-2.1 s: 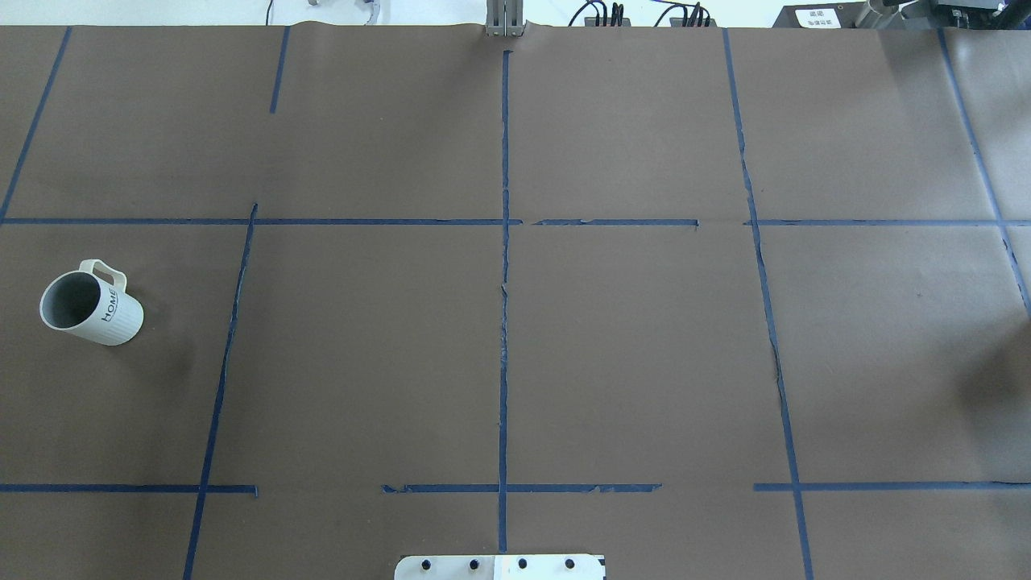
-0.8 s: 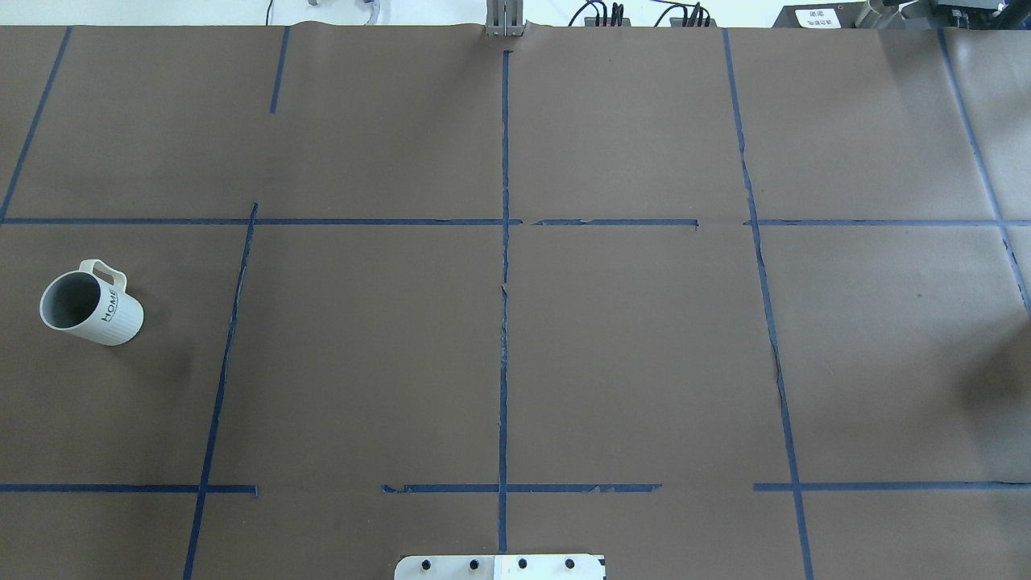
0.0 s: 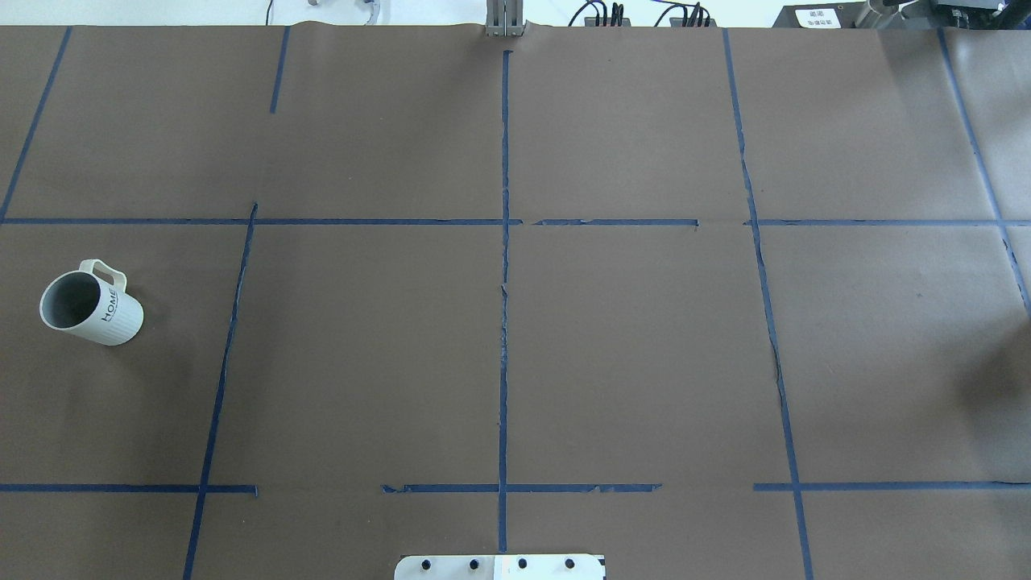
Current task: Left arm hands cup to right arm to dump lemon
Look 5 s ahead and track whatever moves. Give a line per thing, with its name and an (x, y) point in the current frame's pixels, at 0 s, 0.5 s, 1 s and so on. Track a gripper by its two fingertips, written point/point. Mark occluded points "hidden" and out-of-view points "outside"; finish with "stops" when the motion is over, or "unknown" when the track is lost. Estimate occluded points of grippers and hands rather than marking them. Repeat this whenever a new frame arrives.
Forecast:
white mug: (93, 306) (93, 306) (93, 306) (93, 306) (173, 286) (259, 265) (342, 243) (409, 220) (460, 219) (486, 236) (528, 274)
yellow lemon: hidden hidden hidden hidden hidden hidden (333, 256) hidden (464, 229) (485, 246) (527, 281)
robot's left gripper: outside outside/(25, 280) outside/(54, 305) (36, 312)/(64, 313) (82, 284)/(85, 285) (183, 243)/(186, 242) (316, 250)/(319, 249) (394, 223)/(397, 222) (434, 233)/(437, 231) (472, 266)/(475, 264) (497, 291)/(500, 289)
robot's right gripper: outside outside outside outside outside (956, 235)/(1008, 221) (783, 230)/(834, 203) (612, 265)/(666, 232) (524, 309)/(585, 274) (506, 305)/(569, 272) (502, 301)/(566, 268)

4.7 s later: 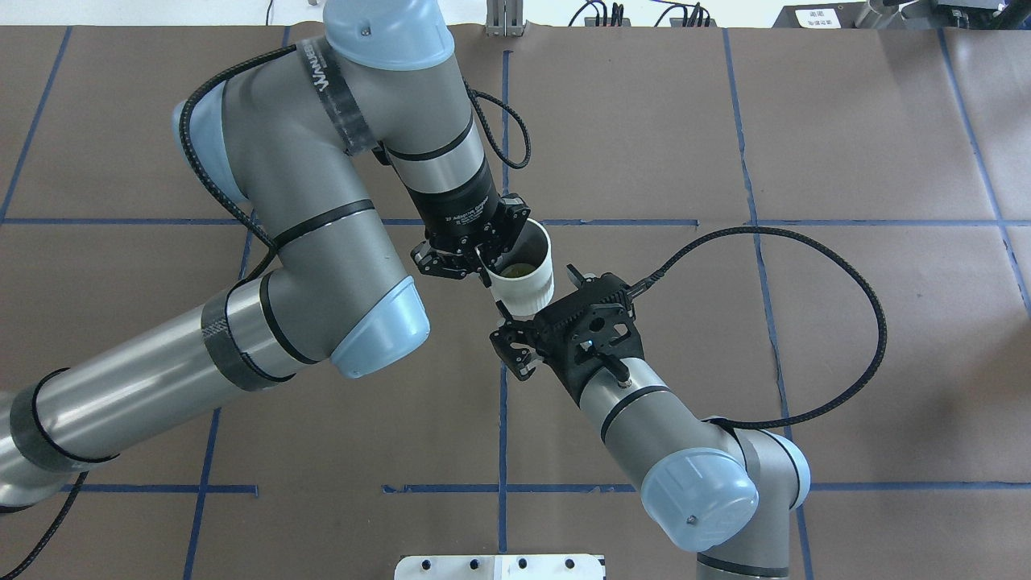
white mug: (520, 267) (534, 279) (536, 282) (536, 285) (546, 281) (628, 266) (827, 235) (943, 238) (1026, 245) hidden hidden
yellow lemon: (519, 274) (532, 286) (537, 290) (539, 296) (549, 295) (628, 281) hidden hidden hidden hidden hidden
robot's left gripper: (486, 280)/(489, 278) (501, 293)/(504, 291) (504, 298)/(507, 296) (505, 301)/(515, 295) (455, 245)/(523, 202) (414, 240)/(485, 193) (405, 250)/(473, 205) (401, 258)/(469, 213) stops
robot's right gripper: (503, 301)/(567, 269) (502, 300)/(566, 268) (505, 301)/(568, 269) (507, 302)/(562, 273) (527, 299)/(583, 272) (646, 264)/(706, 246) (784, 249)/(843, 237) (916, 260)/(965, 250) (1029, 243)/outside outside outside

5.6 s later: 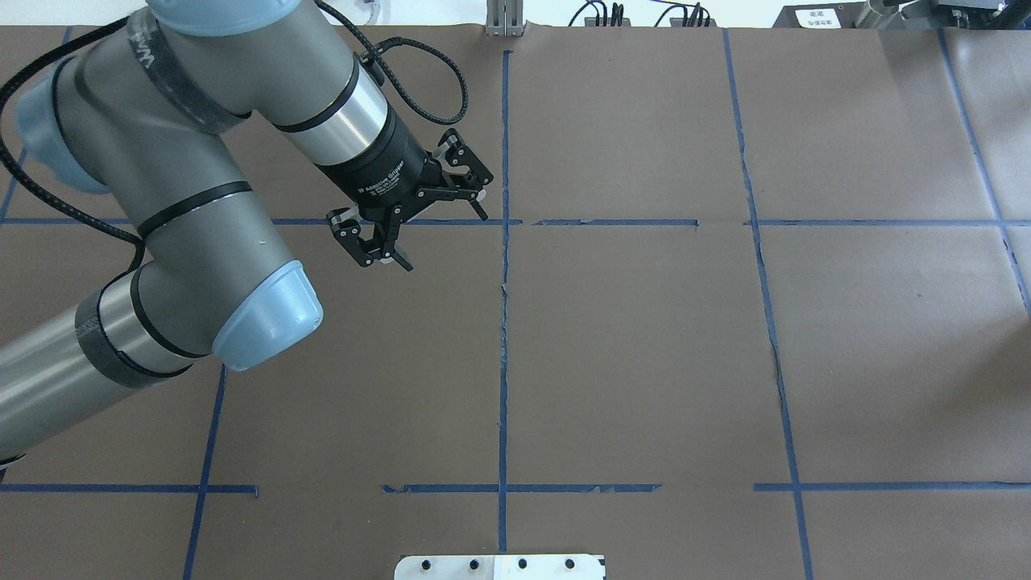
white mug: hidden hidden hidden hidden hidden hidden (928, 95) (778, 98) (685, 140) (591, 182) (563, 199)
robot's left gripper: (411, 262)/(479, 216) (411, 262)/(479, 216) (409, 247)/(477, 200) (407, 241)/(475, 194) (406, 239)/(474, 191) (403, 234)/(471, 186) (400, 227)/(468, 178) (398, 219)/(465, 170) (416, 202)/(482, 157) (464, 178)/(530, 136) (483, 195)/(549, 157)
robot's right gripper: outside outside outside outside outside outside (926, 58)/(894, 112) (717, 85)/(742, 115) (594, 149)/(647, 148) (544, 195)/(601, 184) (529, 212)/(587, 197)

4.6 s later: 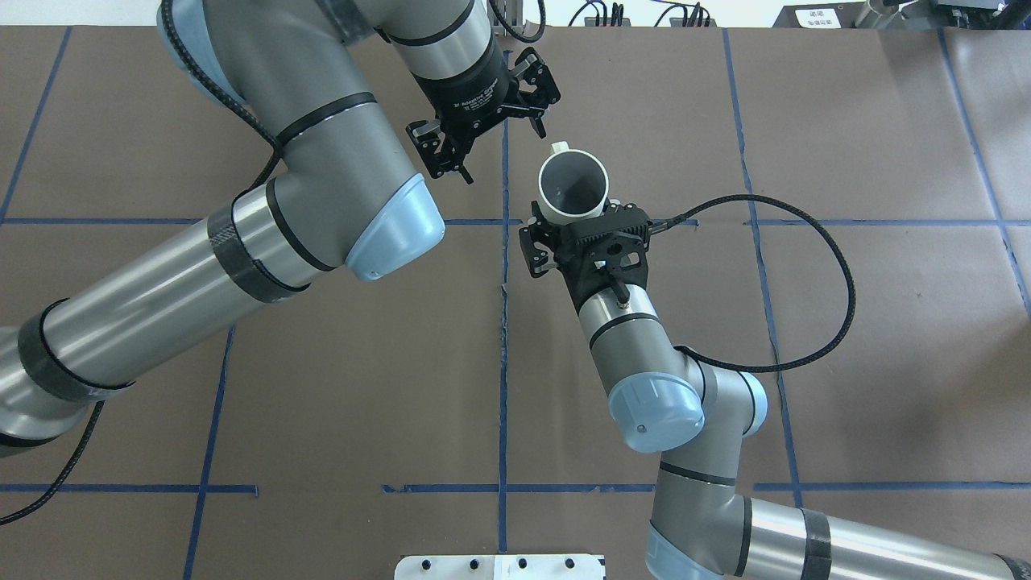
white mug: (572, 190) (562, 200) (559, 202) (557, 203) (556, 205) (556, 206) (545, 195) (516, 173) (344, 225) (211, 254) (146, 279)
robot's left gripper: (469, 176)/(536, 135) (485, 201)/(552, 165) (492, 209)/(555, 182) (498, 213)/(553, 192) (511, 215)/(545, 202) (520, 213)/(524, 211) (519, 204)/(522, 203) (442, 187)/(446, 185) (308, 231)/(311, 230) (158, 250)/(161, 250) (63, 260)/(66, 261)
robot's right gripper: (539, 201)/(597, 189) (529, 212)/(587, 196) (529, 212)/(587, 195) (527, 214)/(585, 198) (526, 215)/(584, 198) (526, 221)/(587, 203) (530, 242)/(593, 223) (536, 247)/(599, 228) (558, 252)/(621, 231) (616, 240)/(676, 216) (675, 222)/(736, 197)

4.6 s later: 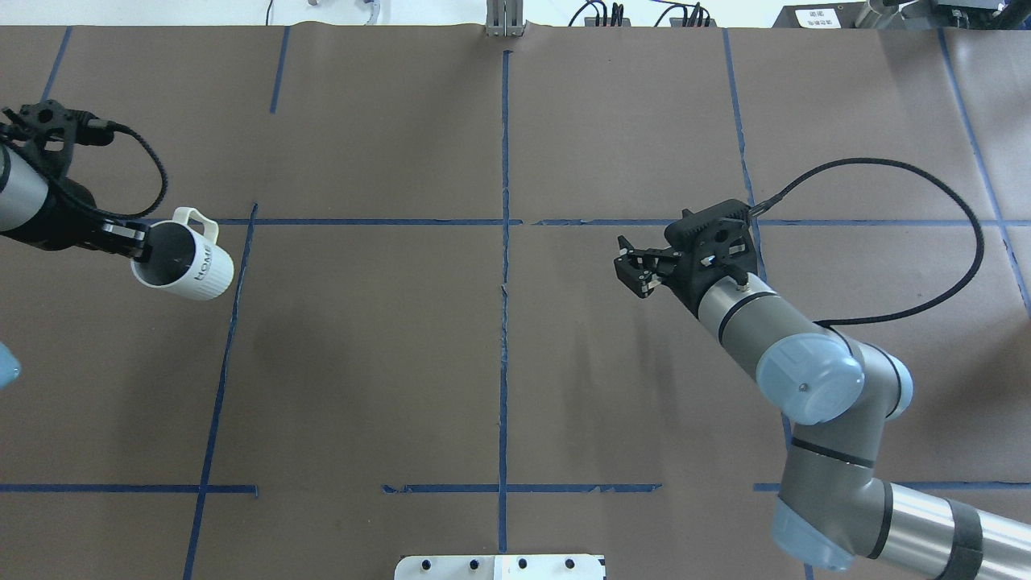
white mug: (184, 259) (136, 284) (89, 310) (64, 324) stops
robot's left gripper: (131, 252)/(134, 253) (55, 264)/(58, 265) (30, 300)/(33, 301) (10, 320)/(16, 320) outside/(13, 290) outside outside outside outside outside outside
robot's right gripper: (630, 236)/(688, 212) (690, 222)/(752, 197) (782, 210)/(843, 193) (851, 215)/(912, 204) (918, 222)/(978, 219) (1014, 256)/outside outside outside outside outside outside

